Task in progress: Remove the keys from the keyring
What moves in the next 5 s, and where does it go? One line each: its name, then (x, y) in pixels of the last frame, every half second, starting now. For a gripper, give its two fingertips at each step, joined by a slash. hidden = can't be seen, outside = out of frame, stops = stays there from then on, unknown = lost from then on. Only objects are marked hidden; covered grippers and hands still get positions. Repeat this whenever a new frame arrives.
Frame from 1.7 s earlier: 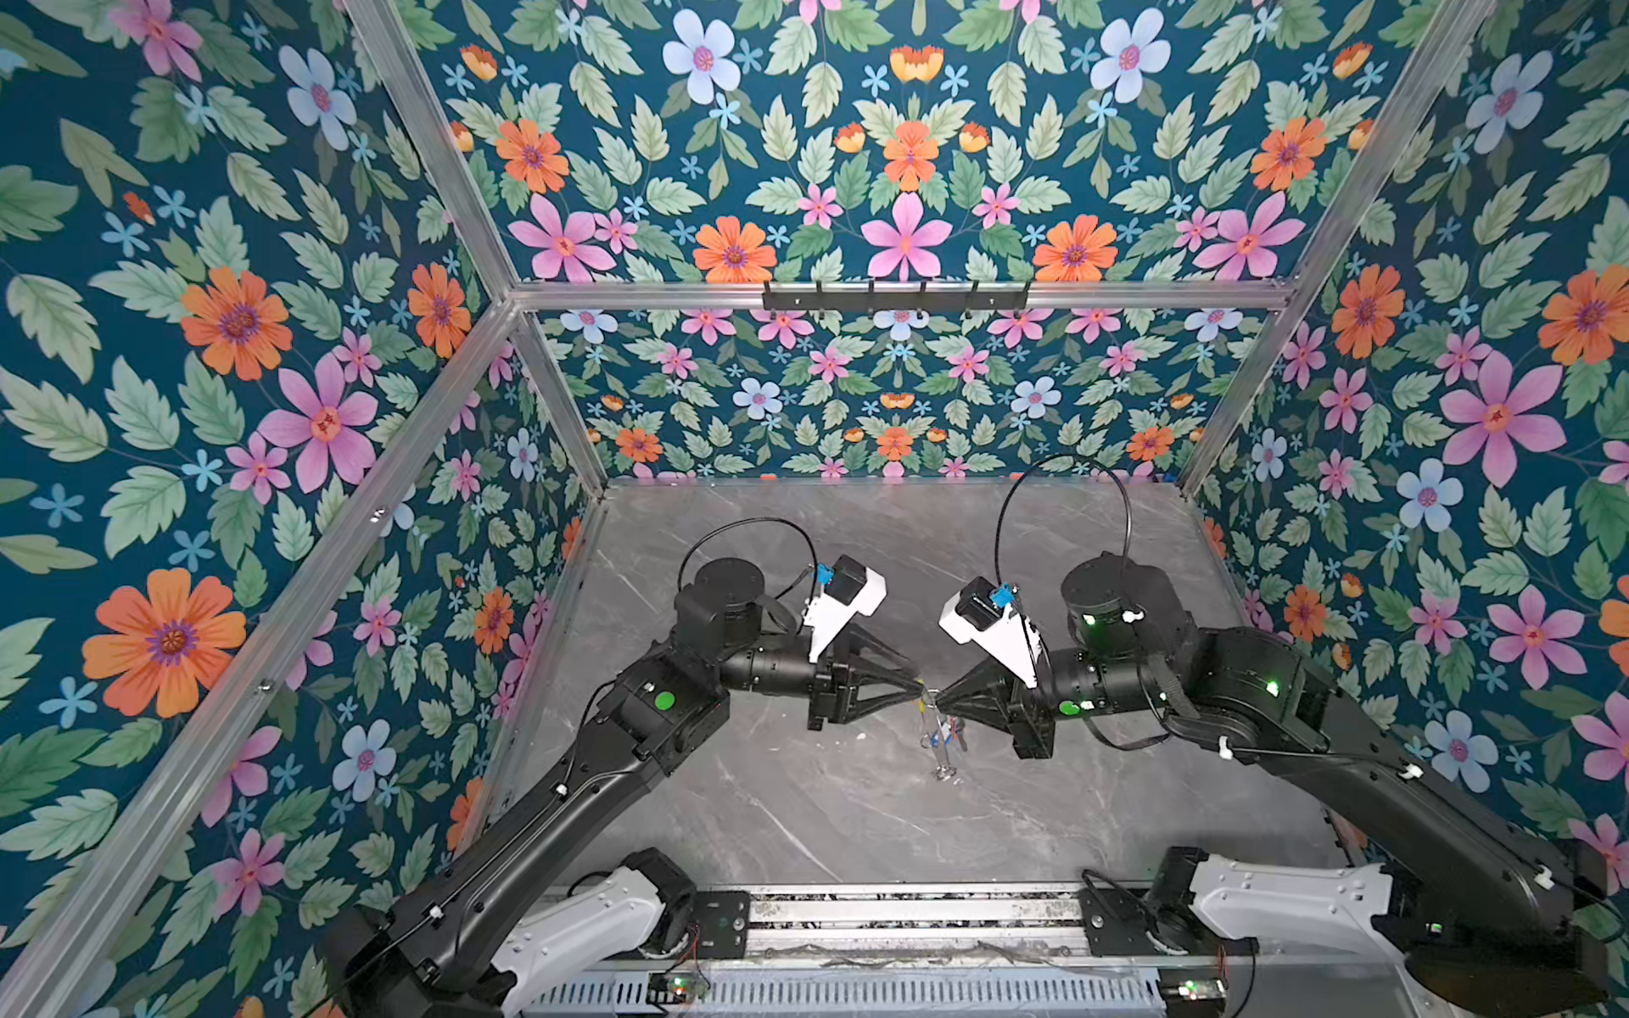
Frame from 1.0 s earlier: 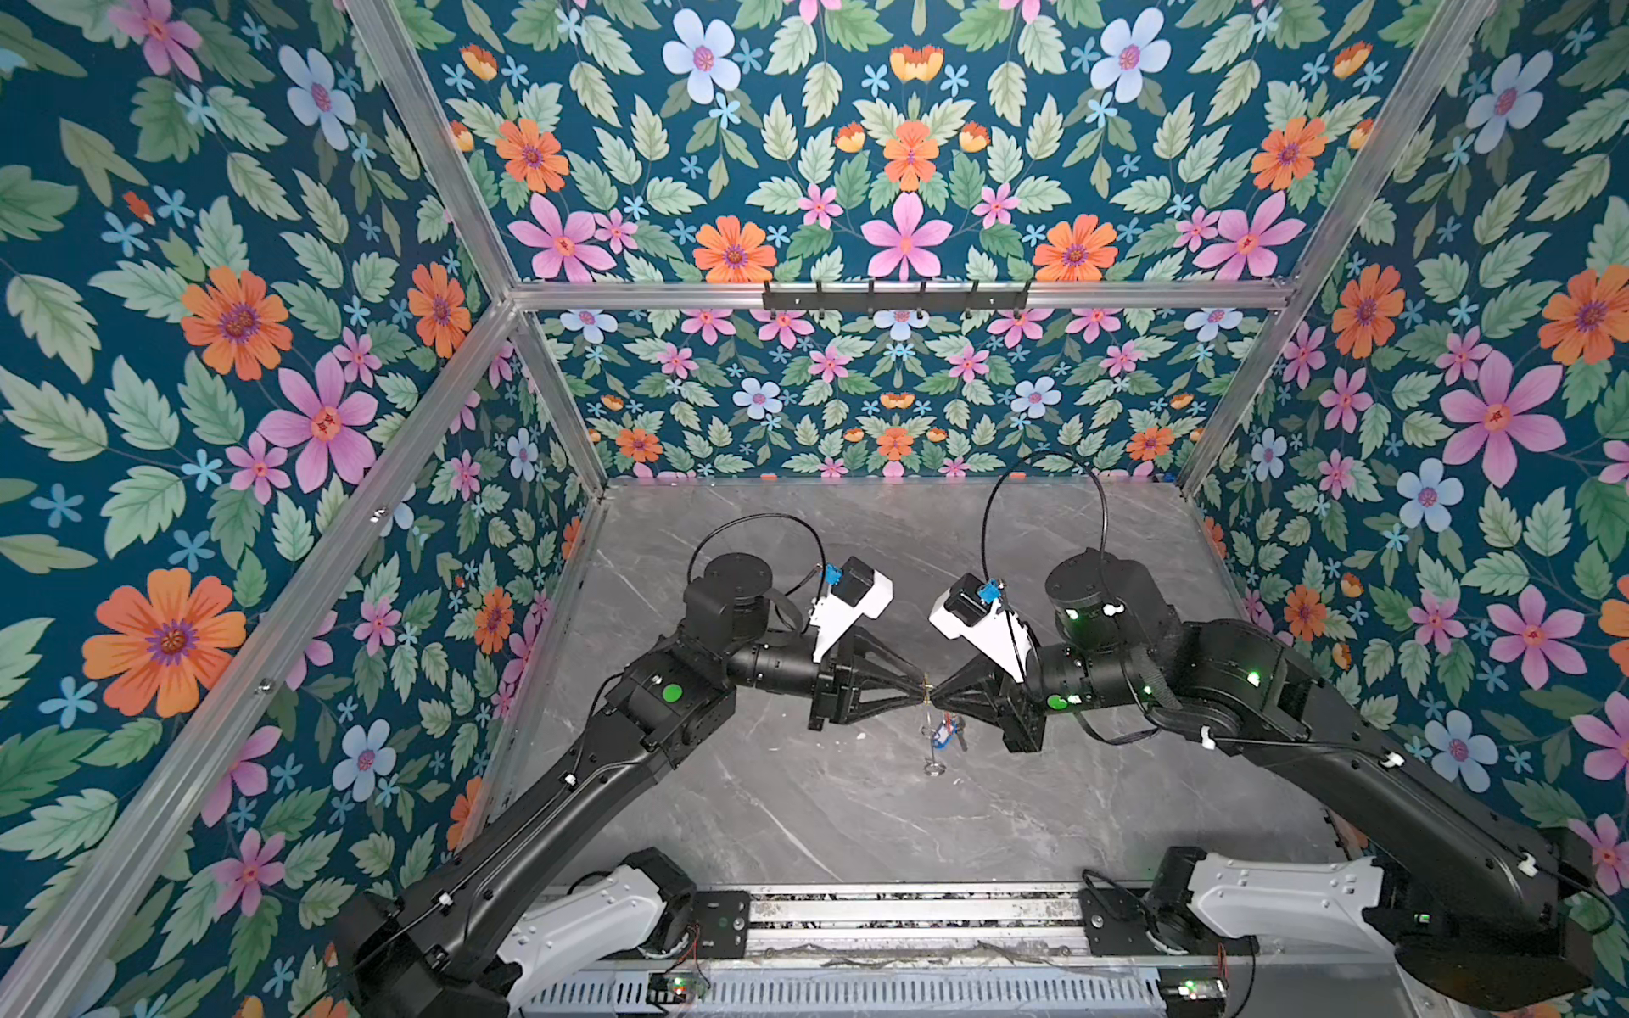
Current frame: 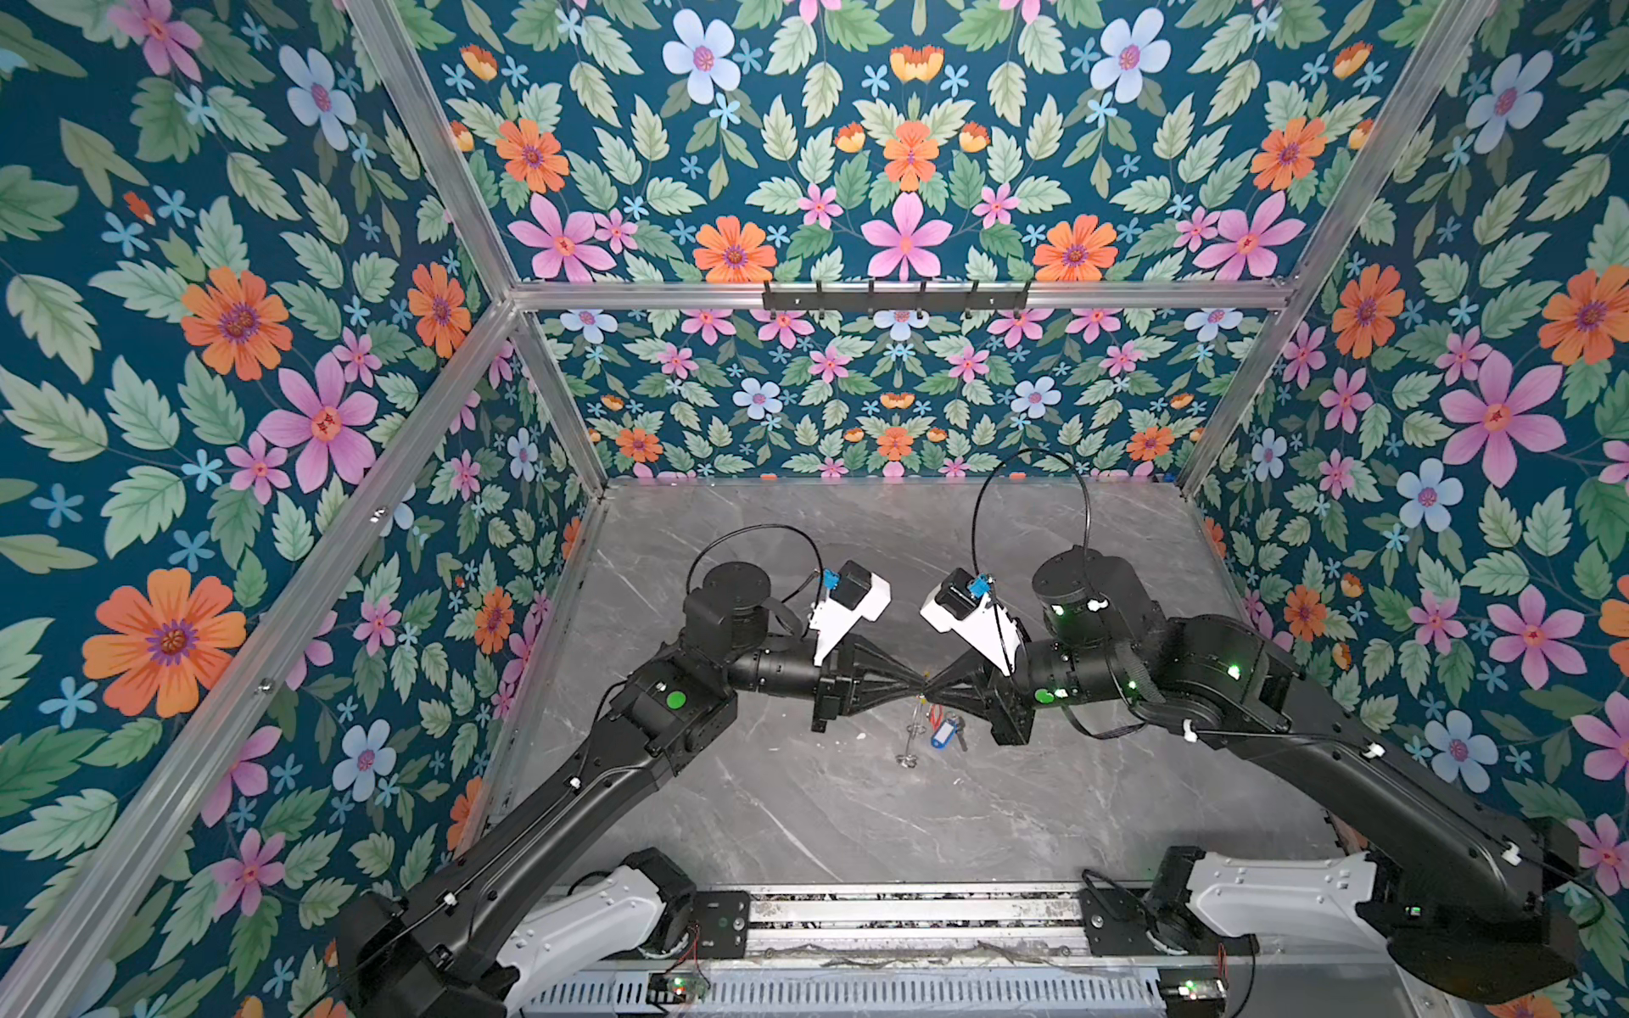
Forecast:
robot's right gripper: (927, 694)/(928, 693) (945, 703)/(956, 672) (940, 703)/(947, 672) (932, 701)/(933, 690) (931, 696)/(931, 695) (922, 697)/(922, 695) (908, 693)/(909, 691) (913, 689)/(913, 687) (928, 698)/(932, 673) (912, 684)/(917, 656) (905, 681)/(905, 679)

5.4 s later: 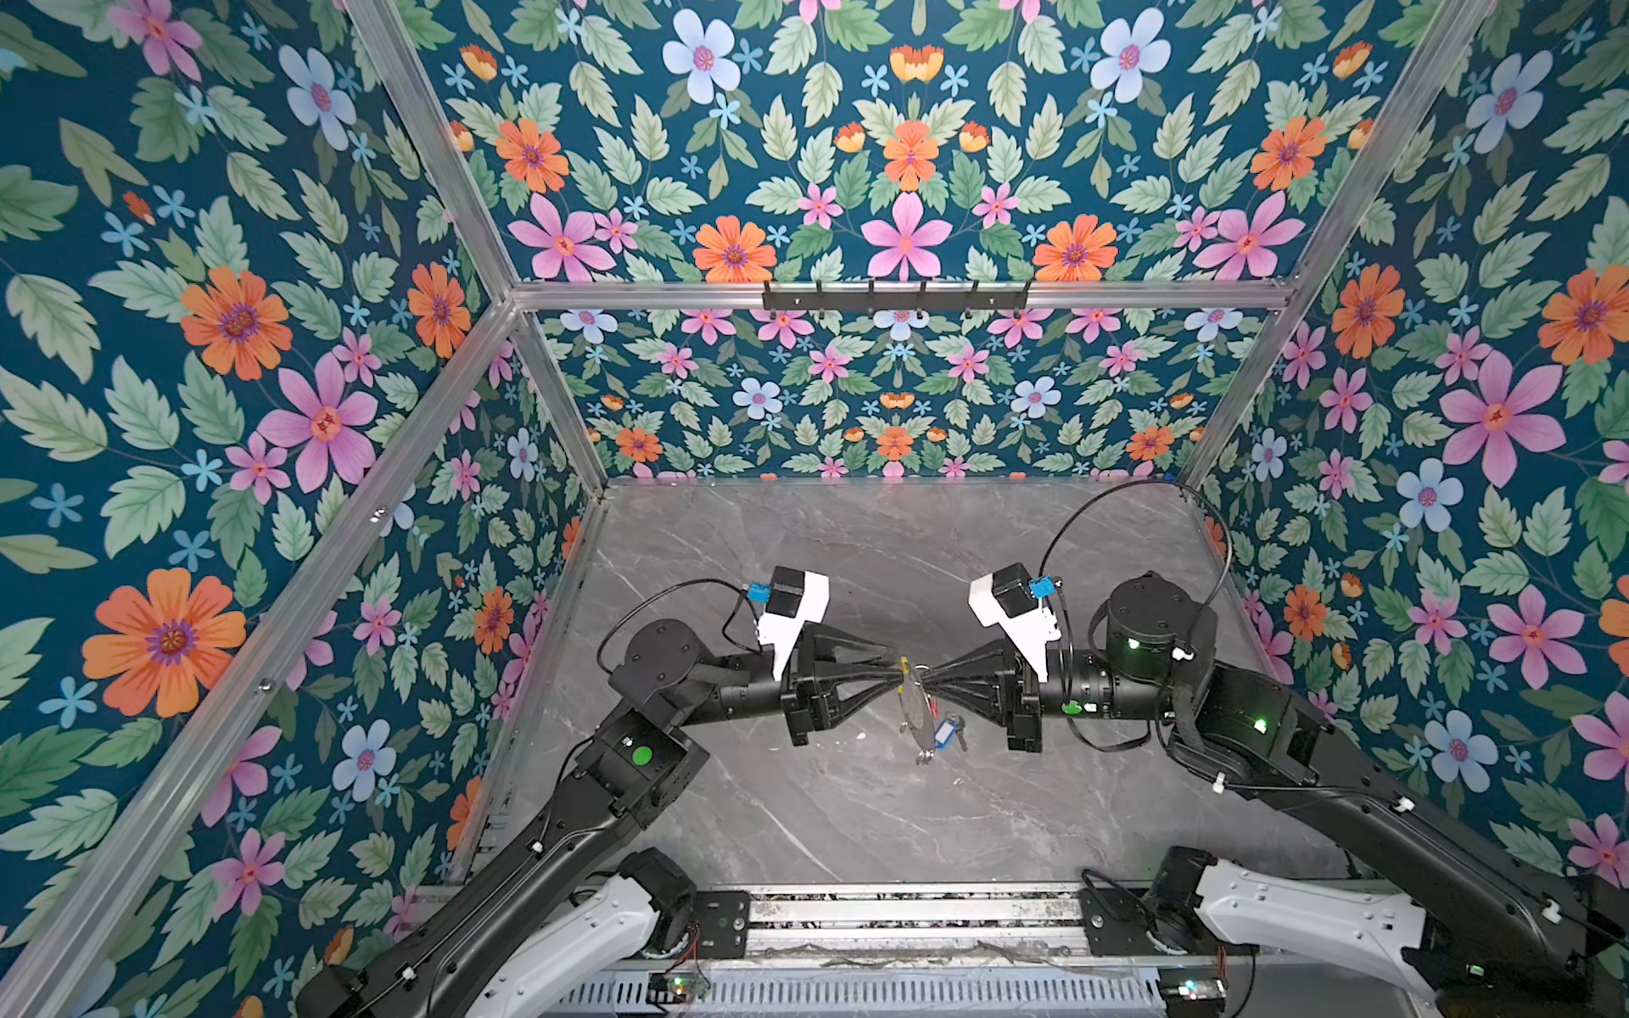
large metal keyring with yellow sleeve: (914, 710) (919, 728) (924, 741) (911, 746) (916, 751) (916, 738) (906, 710) (909, 713) (905, 711) (908, 714) (914, 720)
key with red tag: (929, 705) (941, 721) (951, 737) (937, 736) (932, 738) (929, 725) (921, 713) stops
robot's left gripper: (900, 656)/(902, 676) (910, 670)/(915, 688) (919, 697)/(919, 708) (922, 705)/(921, 713) (923, 706)/(922, 711) (917, 702)/(917, 702) (917, 686)/(917, 686) stops
robot's right gripper: (924, 682)/(924, 681) (946, 708)/(946, 707) (945, 718)/(945, 717) (933, 714)/(934, 713) (930, 714)/(931, 713) (925, 707)/(925, 706) (918, 711)/(926, 687) (920, 714)/(927, 692) (919, 704)/(925, 685) (912, 708)/(918, 687) (910, 705)/(911, 703)

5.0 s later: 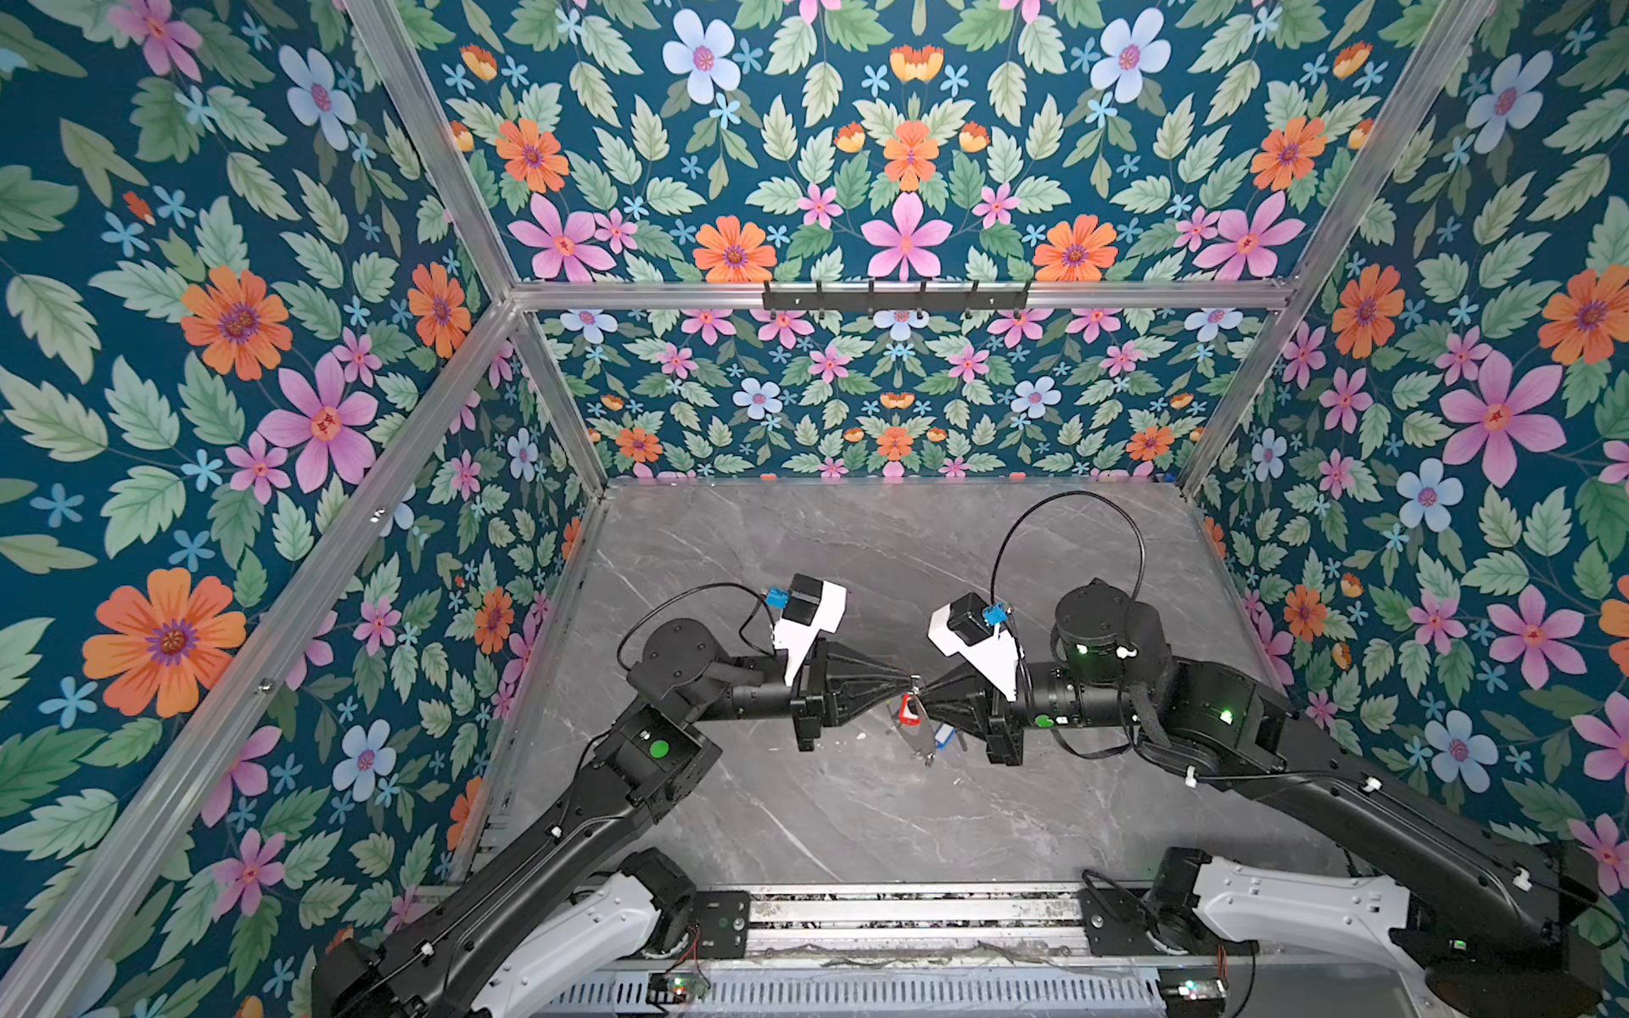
large metal keyring with yellow sleeve: (914, 720) (873, 736) (882, 722) (883, 710) (885, 697) (882, 697) (879, 700) (881, 694) (872, 670) stops
key with red tag: (909, 710) (881, 705) (881, 705) (919, 687) (949, 691) (963, 683) (973, 674) (977, 672) hidden hidden hidden
robot's left gripper: (911, 681)/(911, 681) (894, 675)/(894, 675) (884, 672)/(884, 672) (875, 663)/(875, 663) (879, 659)/(879, 660) (883, 662)/(883, 662) (882, 660)/(882, 660) (880, 654)/(880, 654) (871, 629)/(871, 629) stops
robot's right gripper: (910, 705)/(911, 703) (883, 698)/(883, 697) (874, 707)/(874, 705) (923, 683)/(924, 681) (959, 667)/(960, 667) (967, 673)/(969, 673) (979, 669)/(998, 674) (977, 624)/(1001, 624) (920, 694)/(938, 662) (874, 685)/(903, 647) (867, 653)/(879, 642)

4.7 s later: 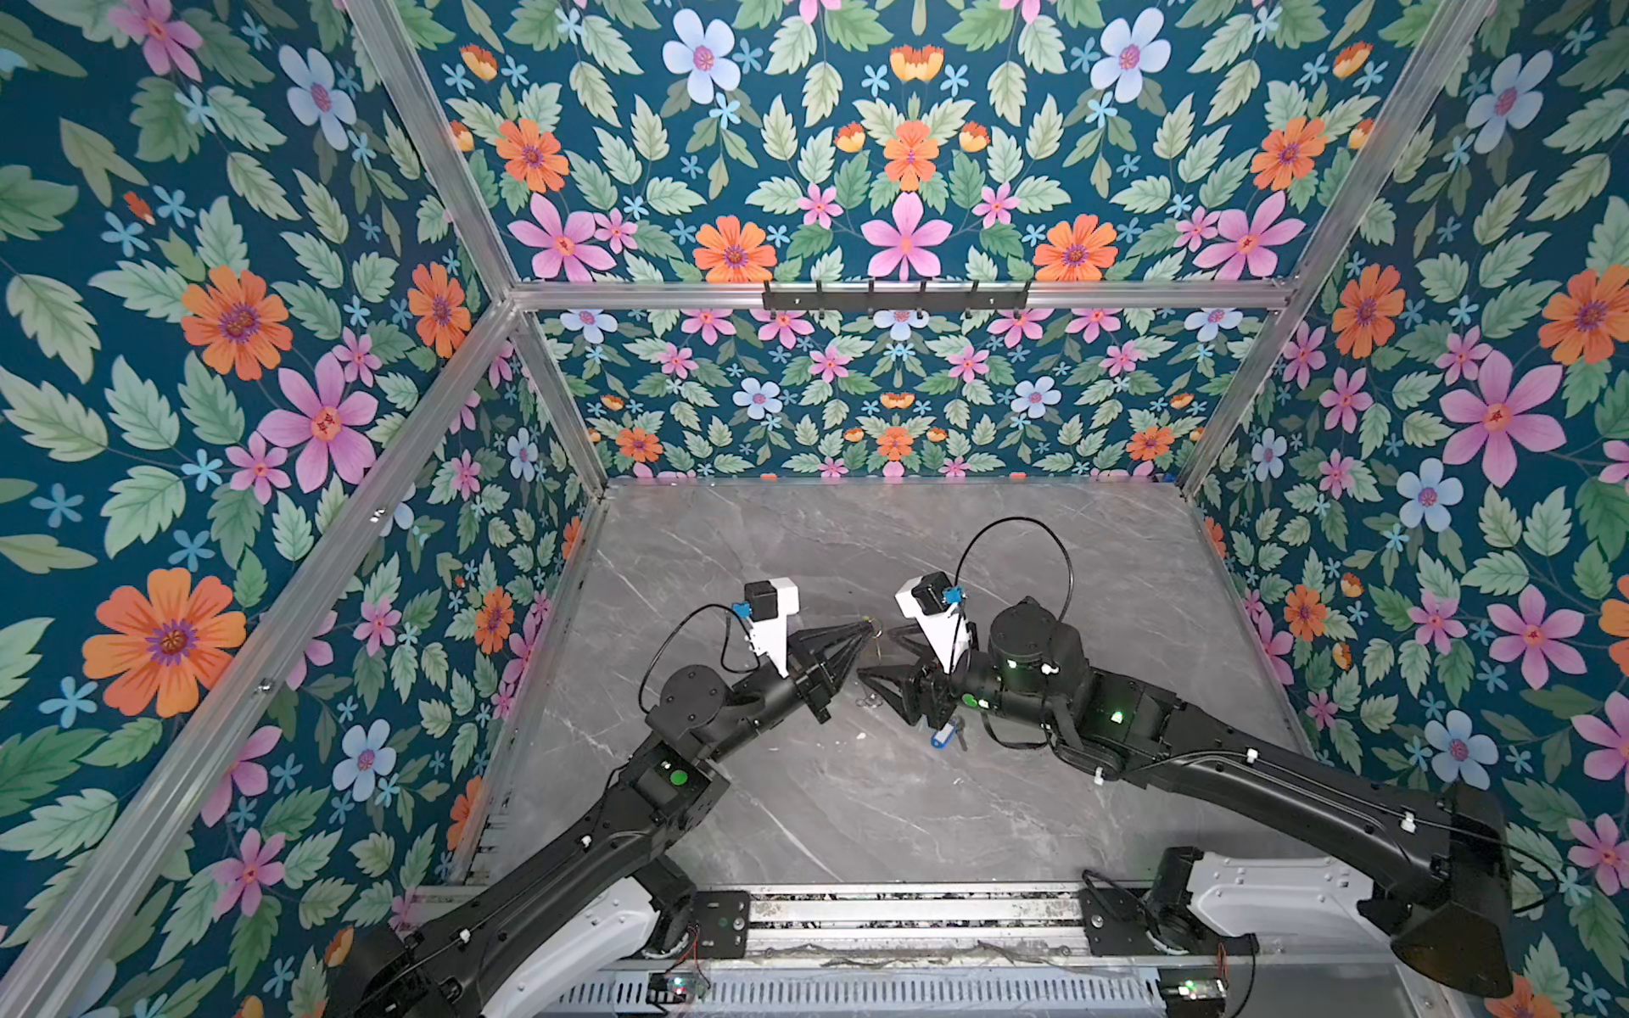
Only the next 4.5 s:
large metal keyring with yellow sleeve: (868, 664) (871, 669) (866, 712) (874, 728) stops
robot's left gripper: (871, 627)/(871, 627) (865, 621)/(870, 625) (822, 588)/(867, 630) (823, 595)/(869, 636) (815, 587)/(871, 616) (692, 579)/(759, 575) (648, 627)/(710, 621) (637, 623)/(699, 613) stops
robot's right gripper: (861, 671)/(891, 637) (874, 647)/(874, 647) (873, 681)/(874, 681) (870, 699)/(890, 695) (923, 658)/(965, 646) (972, 631)/(1033, 626) (988, 627)/(1052, 622) (1092, 611)/(1158, 625) stops

